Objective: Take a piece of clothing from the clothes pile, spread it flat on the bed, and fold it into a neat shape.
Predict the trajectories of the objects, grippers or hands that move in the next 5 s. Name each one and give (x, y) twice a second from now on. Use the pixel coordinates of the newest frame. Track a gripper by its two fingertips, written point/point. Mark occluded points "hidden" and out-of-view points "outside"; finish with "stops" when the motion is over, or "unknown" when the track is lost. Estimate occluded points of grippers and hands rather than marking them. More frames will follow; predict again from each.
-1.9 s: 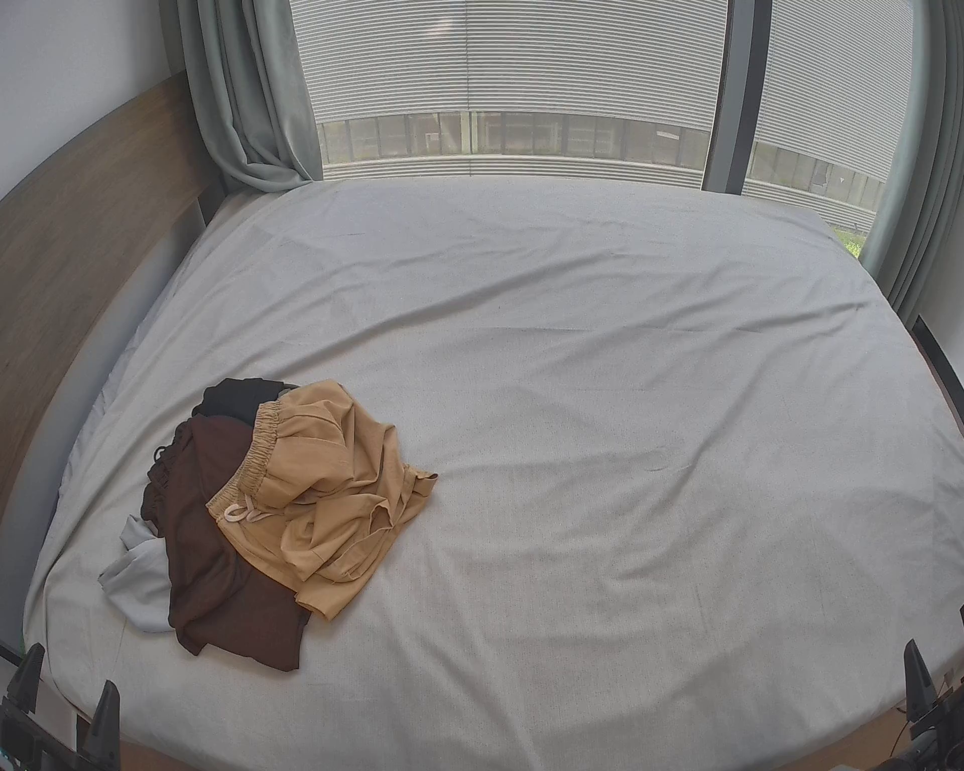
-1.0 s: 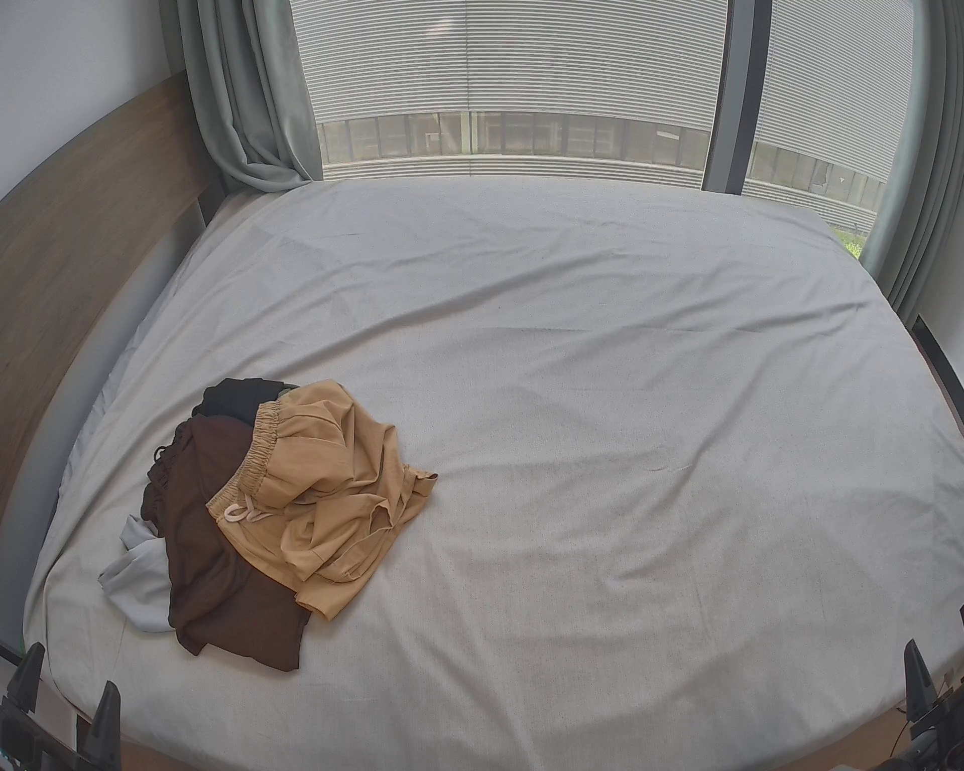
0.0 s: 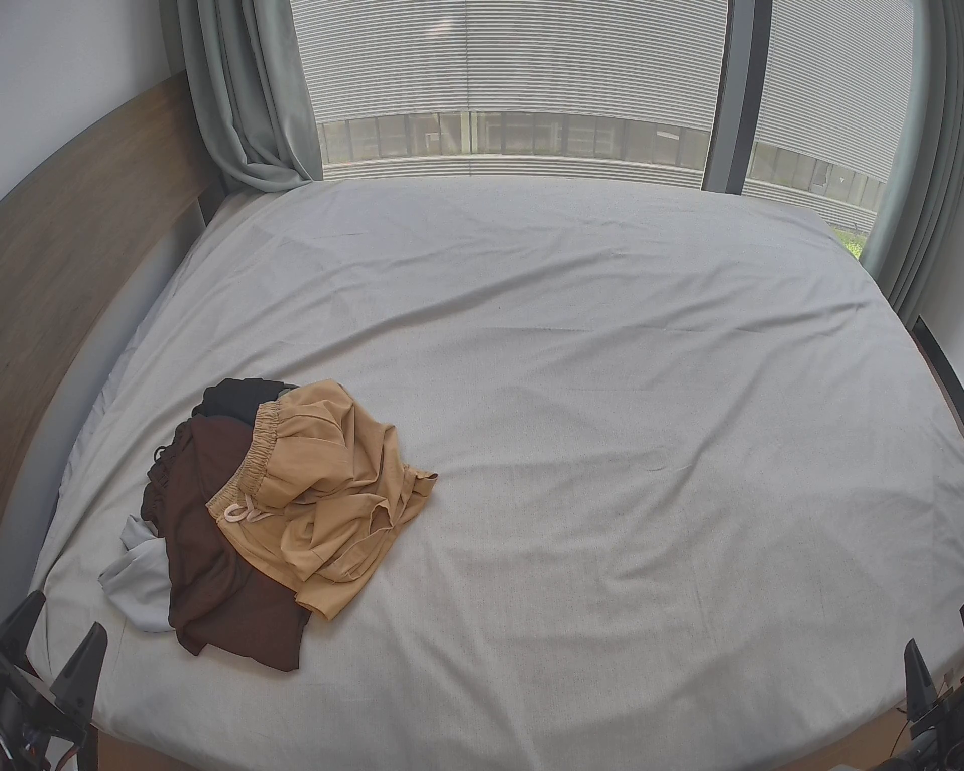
robot's left gripper: (42, 591)/(98, 625) (70, 533)/(129, 555) (121, 487)/(186, 500) (171, 467)/(237, 476) (196, 455)/(260, 455) (211, 445)/(273, 441) (218, 436)/(278, 427) (235, 434)/(290, 421) (242, 419)/(294, 404) (249, 420)/(300, 405) (265, 431)/(315, 418)

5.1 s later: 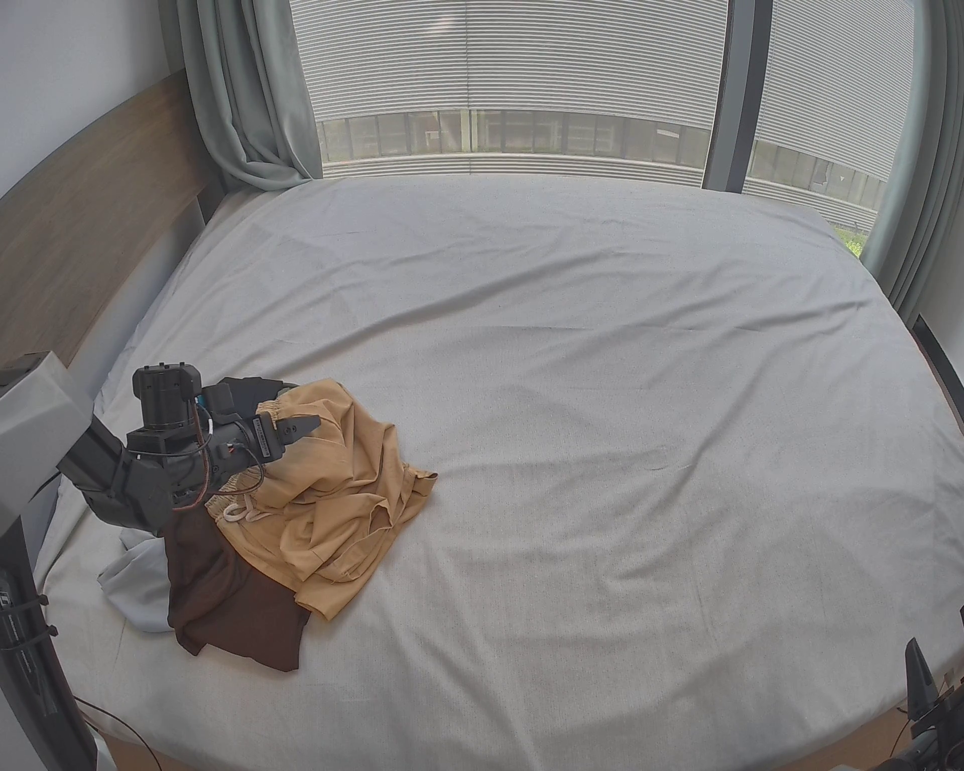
tan drawstring shorts: (322, 495) (322, 495) (323, 495) (324, 495) (326, 496) (327, 497) (332, 496) (341, 495) (378, 497) (422, 490) (473, 487)
robot's left gripper: (267, 432)/(317, 419) (275, 427)/(322, 413) (297, 428)/(300, 427) (290, 429)/(292, 426) (276, 411)/(277, 408) (286, 422)/(287, 420) (312, 398)/(313, 395) (368, 386)/(369, 383) (416, 356)/(417, 352) (440, 310)/(441, 305) (495, 285)/(496, 279)

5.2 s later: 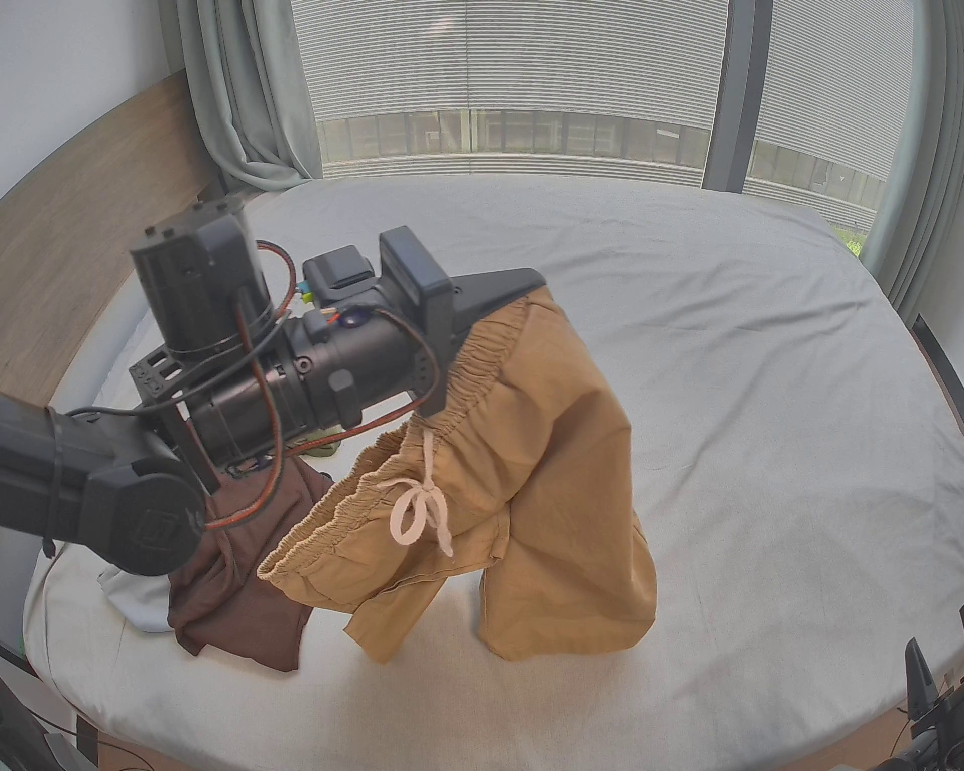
tan drawstring shorts: (496, 488) (551, 513) (639, 500) (627, 488) (557, 506) (537, 510) (510, 514) (502, 522) (500, 531) stops
robot's left gripper: (537, 282)/(539, 276) (640, 319)/(642, 314) (714, 282)/(716, 276) (635, 267)/(636, 261) (499, 342)/(500, 337) (401, 373)/(402, 369) (329, 400)/(329, 397) (316, 467)/(318, 466) (315, 491)/(317, 491) (309, 489)/(310, 489) (306, 484)/(308, 484)
robot's right gripper: (915, 636)/outside (915, 636)/outside (915, 636)/outside (915, 636)/outside (915, 636)/outside (915, 636)/outside (915, 636)/outside (916, 636)/outside (915, 636)/outside (915, 636)/outside outside

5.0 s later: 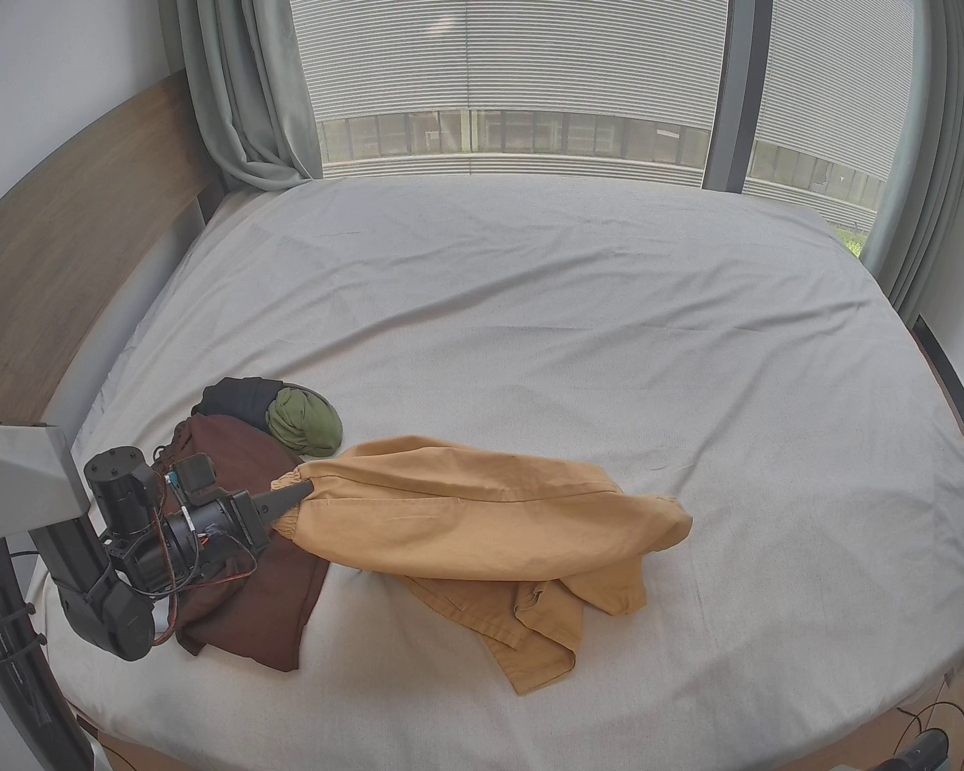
tan drawstring shorts: (496, 535) (494, 532) (493, 531) (493, 531) (492, 533) (491, 533) (491, 533) (491, 533) (489, 535) (478, 545) (476, 548)
robot's right gripper: outside (950, 494)/outside (861, 375)/(887, 373) (761, 429)/(799, 430) (718, 468)/(758, 471) (689, 472)/(725, 482) (662, 492)/(696, 506) (644, 506)/(676, 521) (659, 506)/(660, 507) (608, 609)/(610, 609) (600, 639)/(620, 632)

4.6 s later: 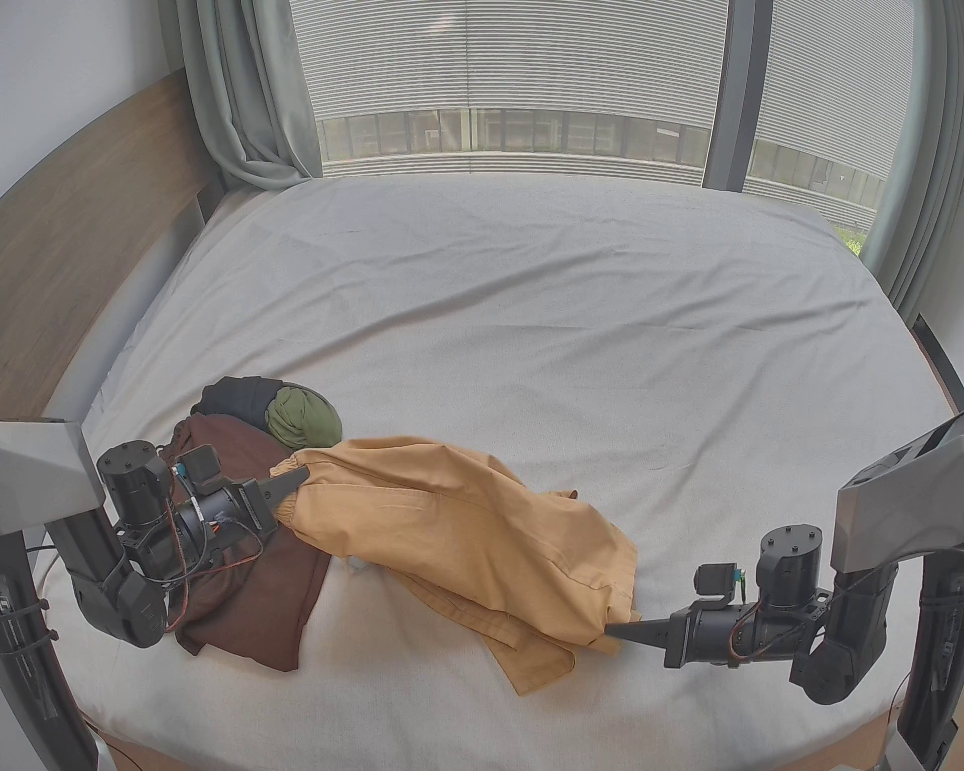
tan drawstring shorts: (476, 547) (476, 548) (476, 548) (476, 548) (476, 548) (477, 548) (478, 548) (480, 548) (487, 541) (500, 531) (510, 517)
robot's left gripper: (301, 469)/(303, 469) (303, 470)/(305, 470) (308, 473)/(310, 473) (309, 471)/(311, 471) (309, 471)/(311, 471) (309, 470)/(311, 470) (309, 471)/(312, 470) (310, 471)/(312, 471) (310, 468)/(313, 467) (311, 461)/(313, 461) (312, 452)/(314, 452)
robot's right gripper: (608, 624)/(609, 623) (594, 635)/(625, 625) (588, 613)/(623, 603) (579, 610)/(614, 606) (564, 609)/(599, 604) (567, 576)/(599, 571) (562, 584)/(596, 580) (581, 583)/(582, 582) (622, 530)/(623, 530) (656, 475)/(657, 475) (682, 438)/(683, 439)

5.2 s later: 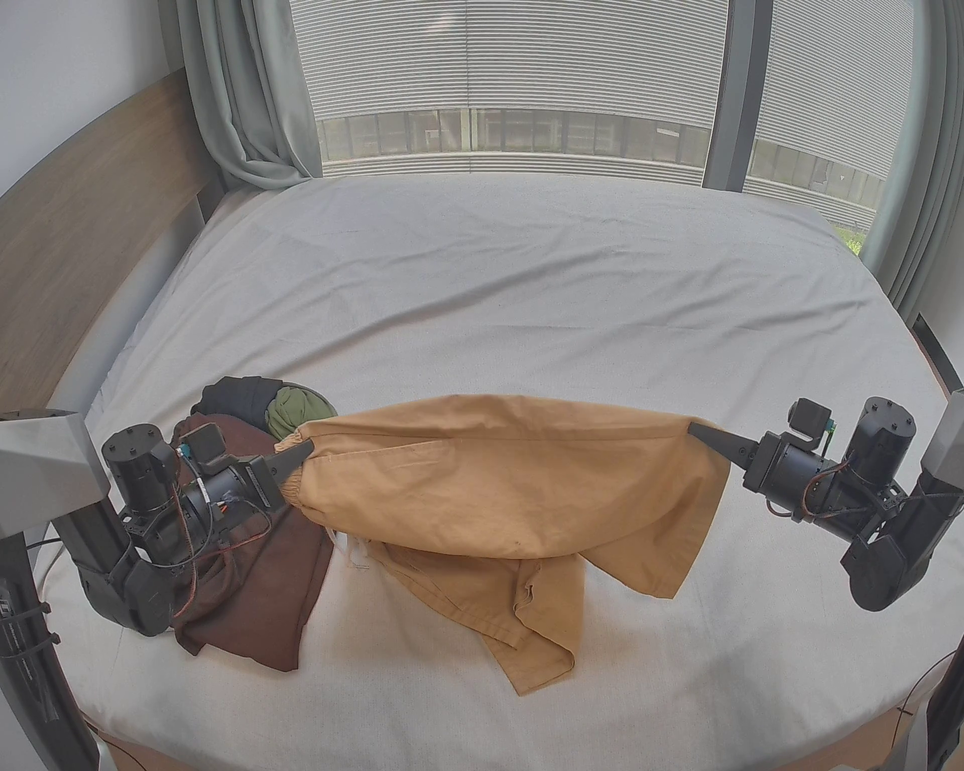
tan drawstring shorts: (514, 507) (521, 501) (523, 494) (520, 488) (519, 483) (521, 477) (522, 476) (522, 477) (522, 479) (517, 489) (514, 497)
robot's left gripper: (306, 444)/(309, 443) (307, 425)/(310, 425) (312, 416)/(315, 415) (310, 404)/(313, 404) (311, 385)/(314, 384) (336, 372)/(339, 371) (348, 362)/(351, 361) (358, 366)/(360, 365) (355, 366)/(366, 362) (331, 377)/(372, 349) (318, 439)/(363, 420)
robot's right gripper: (694, 424)/(695, 425) (716, 404)/(717, 405) (724, 397)/(725, 398) (723, 394)/(724, 394) (708, 367)/(709, 367) (698, 369)/(699, 370) (695, 358)/(696, 358) (696, 365)/(698, 365) (695, 361)/(701, 364) (691, 361)/(718, 375) (629, 444)/(663, 447)

